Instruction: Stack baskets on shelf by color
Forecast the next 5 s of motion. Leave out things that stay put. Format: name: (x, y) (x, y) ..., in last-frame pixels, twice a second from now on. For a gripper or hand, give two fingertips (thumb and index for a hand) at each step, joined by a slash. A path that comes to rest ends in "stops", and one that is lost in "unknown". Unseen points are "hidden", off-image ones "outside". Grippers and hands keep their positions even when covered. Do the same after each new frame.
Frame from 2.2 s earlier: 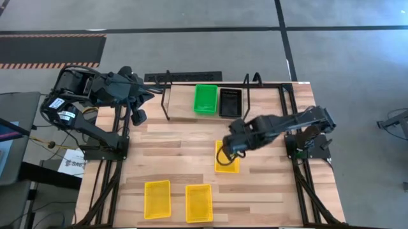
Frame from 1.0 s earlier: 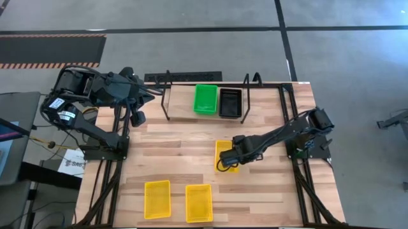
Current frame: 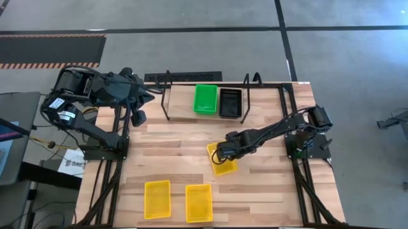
yellow plastic basket: (222, 158) (221, 160) (212, 158) (207, 155) (209, 155) (195, 161) (195, 161) (195, 161) (195, 161) (197, 159) (199, 157)
robot's left gripper: (154, 98)/(154, 98) (154, 98)/(154, 98) (154, 98)/(154, 98) (154, 99)/(154, 99) (154, 95)/(154, 95) (159, 109)/(159, 109) (153, 139)/(153, 139) (172, 142)/(175, 144) (176, 143)/(181, 147) (184, 155)/(188, 158) (187, 148)/(187, 148)
robot's right gripper: (230, 156)/(230, 156) (228, 159)/(230, 158) (216, 154)/(218, 154) (213, 149)/(215, 148) (213, 149)/(215, 148) (212, 139)/(214, 137) (234, 126)/(236, 124) (236, 100)/(238, 98) (272, 81)/(274, 78) (287, 79)/(288, 77) (289, 80)/(289, 77)

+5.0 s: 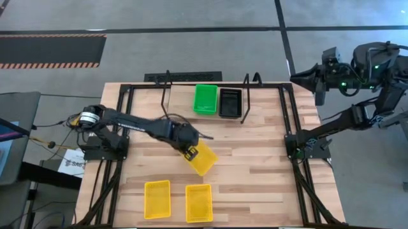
yellow plastic basket: (199, 157) (189, 110) (178, 96) (178, 95) (183, 98) stops
human hand: outside outside outside outside (155, 223)/(153, 214) (157, 224)/(156, 214) (158, 225)/(156, 215) (159, 225)/(157, 216) (163, 224)/(162, 212) (167, 226)/(166, 214) (170, 228)/(168, 217)
robot's left gripper: (187, 148)/(187, 148) (175, 92)/(175, 92) (171, 83)/(171, 83) (174, 83)/(174, 83) (181, 86)/(181, 86) (183, 87)/(183, 87) (181, 85)/(181, 88) (183, 80)/(184, 83) (187, 77)/(187, 77) (184, 82)/(184, 82) (185, 86)/(185, 86)
robot's right gripper: (289, 80)/(289, 77) (289, 83)/(290, 80) (269, 80)/(271, 77) (255, 78)/(257, 75) (254, 78)/(257, 76) (254, 79)/(257, 76) (255, 81)/(257, 78) (256, 82)/(258, 79) (256, 82)/(258, 79) (256, 83)/(258, 80) (254, 87)/(256, 84)

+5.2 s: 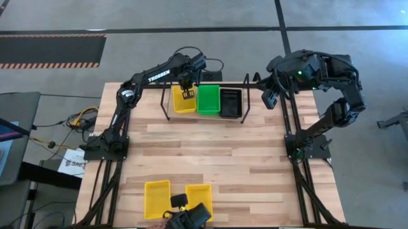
human hand: (171, 228)/(168, 219) (171, 227)/(170, 215) (170, 225)/(169, 211) (169, 225)/(167, 212) (167, 225)/(165, 213) (166, 225)/(163, 214) (164, 225)/(161, 214) outside outside outside outside
robot's left gripper: (187, 87)/(187, 87) (187, 82)/(187, 82) (185, 80)/(185, 80) (185, 81)/(185, 81) (185, 81)/(185, 81) (185, 82)/(185, 82) (183, 80)/(183, 80) (183, 81)/(183, 81) (178, 78)/(178, 78) (153, 67)/(153, 67) (127, 93)/(127, 93)
robot's right gripper: (254, 87)/(256, 84) (254, 87)/(256, 84) (254, 87)/(256, 84) (254, 87)/(256, 84) (254, 87)/(256, 84) (254, 87)/(256, 84) (254, 87)/(256, 84) (254, 86)/(256, 83) (252, 88)/(254, 85) (255, 81)/(255, 81) (246, 85)/(246, 85)

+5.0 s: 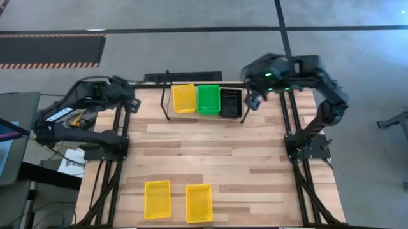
robot's left gripper: (127, 94)/(127, 94) (136, 102)/(136, 102) (142, 99)/(142, 99) (142, 111)/(142, 111) (145, 123)/(145, 123) (146, 124)/(146, 124) (153, 121)/(153, 121) (154, 121)/(154, 121) (154, 121)/(154, 121) (157, 130)/(157, 130) (161, 159)/(161, 159)
robot's right gripper: (244, 86)/(244, 86) (228, 95)/(228, 95) (266, 92)/(266, 92) (285, 93)/(285, 93) (286, 91)/(286, 91) (287, 87)/(287, 86) (290, 84)/(290, 84) (291, 86)/(291, 86) (284, 95)/(284, 95) (281, 94)/(281, 94) (284, 93)/(284, 93)

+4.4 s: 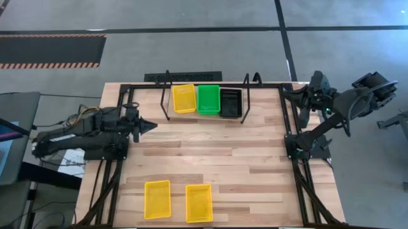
yellow plastic basket: (157, 199) (157, 199) (157, 199) (156, 194) (155, 188) (154, 186) (154, 189) (154, 189) (154, 189) (154, 189) (157, 185)
robot's left gripper: (158, 126)/(158, 126) (160, 149)/(160, 149) (162, 176)/(162, 176) (158, 181)/(160, 185) (162, 176)/(164, 179) (170, 172)/(170, 176) (165, 169)/(163, 173) (167, 169)/(165, 174) (166, 171)/(163, 177) stops

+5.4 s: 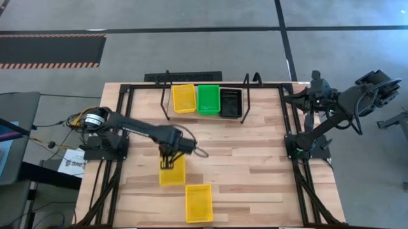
yellow plastic basket: (172, 167) (190, 106) (183, 95) (183, 95) (182, 93) (183, 93) (184, 97) stops
robot's left gripper: (167, 154)/(167, 154) (177, 97)/(177, 97) (175, 84)/(175, 84) (176, 84)/(176, 84) (176, 82)/(176, 82) (177, 82)/(177, 82) (178, 85)/(178, 85) (177, 86)/(177, 86) stops
robot's right gripper: (282, 100)/(282, 99) (281, 97)/(281, 97) (280, 95)/(280, 95) (274, 98)/(274, 97) (270, 98)/(270, 98) stops

